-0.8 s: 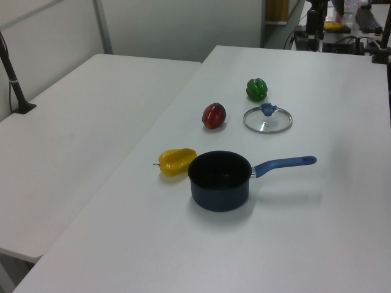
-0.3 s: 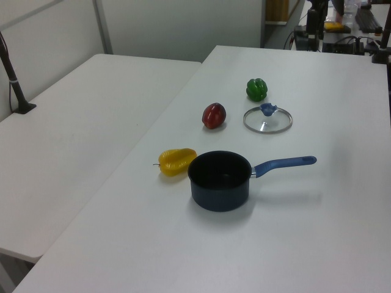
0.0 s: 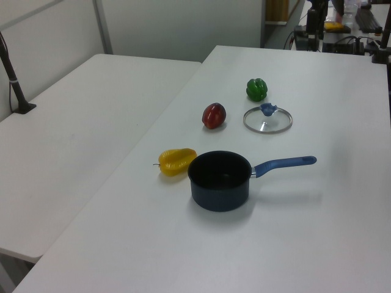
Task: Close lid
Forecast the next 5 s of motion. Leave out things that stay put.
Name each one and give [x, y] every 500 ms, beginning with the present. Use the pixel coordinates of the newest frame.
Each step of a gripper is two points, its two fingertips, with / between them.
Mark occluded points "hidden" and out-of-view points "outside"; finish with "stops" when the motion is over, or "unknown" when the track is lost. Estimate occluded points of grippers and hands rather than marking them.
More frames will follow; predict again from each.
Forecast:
glass lid with blue knob: [268, 118] [268, 118] [268, 118] [268, 118] [268, 118] [268, 118] [267, 118] [266, 111] [259, 105] [245, 107] [234, 136]
gripper: [320, 34]/[312, 46] [308, 48]/[300, 59] [289, 80]/[279, 92] [279, 96]/[266, 107] [278, 100]/[264, 110] [276, 105]/[262, 114] [274, 107]/[263, 113] [272, 105]/[262, 111] [266, 91]/[256, 97] [249, 88]/[240, 95] [237, 119]/[231, 130]

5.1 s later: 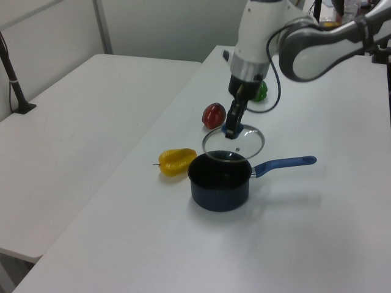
glass lid with blue knob: [233, 142] [221, 159] [219, 167] [219, 170] [218, 170] [216, 169] [216, 169] [217, 169] [219, 169] stops
gripper: [235, 125]/[229, 136] [223, 141]/[218, 153] [220, 149]/[216, 161] [221, 153]/[216, 165] [221, 152]/[216, 165] [218, 152]/[214, 164] [218, 152]/[213, 164] [218, 152]/[213, 164] [219, 152]/[214, 164] [223, 152]/[217, 164] [227, 142]/[218, 161]

